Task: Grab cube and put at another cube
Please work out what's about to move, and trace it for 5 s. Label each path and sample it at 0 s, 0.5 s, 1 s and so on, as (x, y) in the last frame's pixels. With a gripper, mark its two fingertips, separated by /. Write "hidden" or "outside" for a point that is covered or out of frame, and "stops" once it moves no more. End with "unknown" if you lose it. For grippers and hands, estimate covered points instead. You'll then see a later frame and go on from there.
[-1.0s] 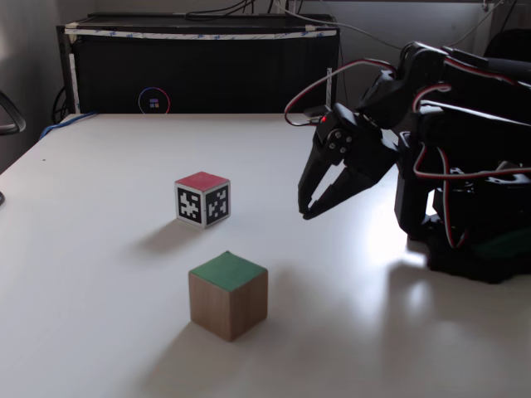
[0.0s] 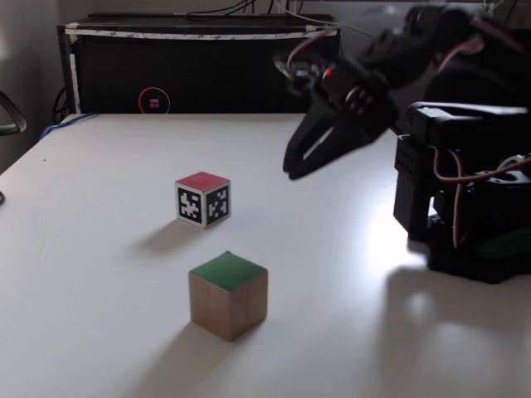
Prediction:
wooden cube with green top: (228, 295) (228, 295) (228, 295) (228, 295) (228, 295) (229, 295) (232, 292) (221, 260) (200, 182) (210, 118) (217, 121)
gripper: (290, 180)/(287, 178) (279, 171)/(250, 172) (267, 209)/(219, 232) (256, 251)/(196, 286) (264, 278)/(213, 319) (255, 276)/(207, 316) (249, 281)/(210, 313) (245, 286)/(211, 310) (210, 180)/(168, 180) (231, 122)/(195, 114) (230, 131)/(194, 125)

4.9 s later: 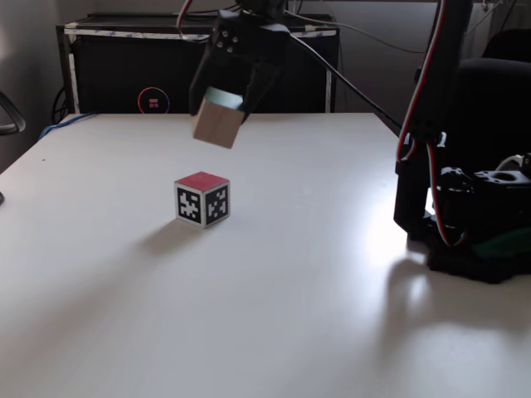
wooden cube with green top: (218, 118) (210, 135) (202, 152) (202, 159) (206, 158) (205, 160) stops
gripper: (233, 127)/(198, 120) (218, 156)/(181, 153) (211, 165)/(175, 163) (217, 166)/(181, 166) (223, 163)/(187, 164) (224, 156)/(177, 158) (230, 124)/(176, 121) (325, 37)/outside (282, 121)/(280, 118) (287, 219)/(287, 219) (302, 232)/(302, 232)

